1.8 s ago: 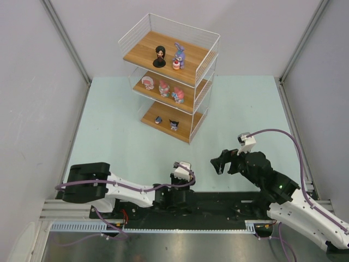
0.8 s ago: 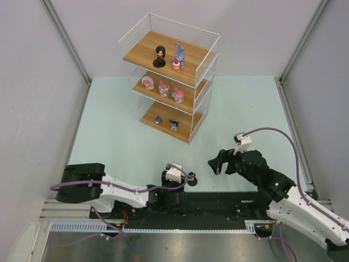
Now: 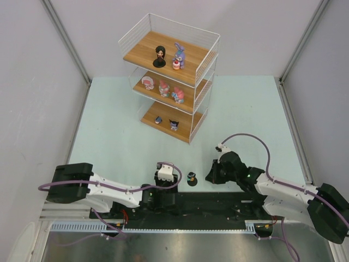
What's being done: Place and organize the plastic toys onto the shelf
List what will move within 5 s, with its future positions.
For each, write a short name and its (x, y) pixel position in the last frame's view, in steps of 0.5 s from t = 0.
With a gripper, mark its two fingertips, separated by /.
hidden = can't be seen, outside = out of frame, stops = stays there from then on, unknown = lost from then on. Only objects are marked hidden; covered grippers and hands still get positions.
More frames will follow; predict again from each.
black-haired princess figurine in teal: (192, 179) (192, 179) (192, 179) (187, 176) (185, 174) stops
robot's left gripper: (169, 178)/(177, 180) (166, 178)/(175, 179) (164, 177)/(173, 178) (161, 177)/(170, 178) (156, 177)/(165, 177) (159, 178)/(176, 183) (179, 179)/(196, 188) (177, 175)/(193, 184) (174, 171)/(190, 180) (174, 170)/(190, 180) (176, 166)/(192, 176)
robot's right gripper: (206, 178)/(206, 178) (200, 179)/(200, 179) (196, 183)/(196, 183) (187, 182)/(187, 182) (182, 182)/(182, 182) (204, 167)/(204, 167) (213, 168)/(213, 168) stops

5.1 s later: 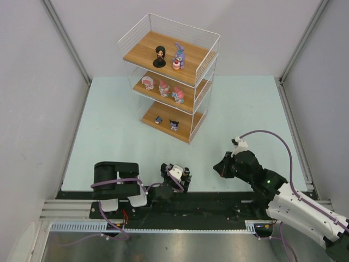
black-haired princess figurine in teal: (185, 174) (185, 174) (185, 174) (185, 174) (185, 174) (185, 173) (184, 170) (172, 148) (139, 104) (136, 66) (134, 36)
robot's left gripper: (176, 166)/(191, 175) (177, 166)/(190, 175) (179, 168)/(189, 174) (180, 166)/(190, 173) (180, 166)/(190, 172) (182, 165)/(190, 169) (183, 165)/(190, 169) (179, 143)/(187, 146) (136, 93)/(147, 94) (138, 53)/(148, 57) (133, 28)/(142, 33)

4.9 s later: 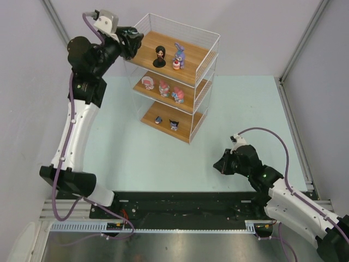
black-haired princess figurine in teal: (134, 36) (139, 39) (141, 44) (142, 47) (144, 49) stops
robot's left gripper: (133, 28)/(143, 34) (140, 31)/(148, 36) (140, 37)/(148, 39) (139, 40)/(148, 42) (144, 42)/(153, 44) (145, 44)/(153, 46) (144, 44)/(153, 46) (144, 44)/(155, 46) (143, 43)/(156, 46) (140, 33)/(154, 37) (105, 46)/(125, 51)
robot's right gripper: (214, 165)/(214, 165) (215, 163)/(215, 163) (216, 163)/(216, 163) (216, 163)/(216, 163) (216, 163)/(216, 163) (216, 163)/(216, 163) (216, 163)/(216, 163) (216, 163)/(217, 163) (216, 163)/(217, 163) (217, 163)/(217, 163) (211, 161)/(224, 162)

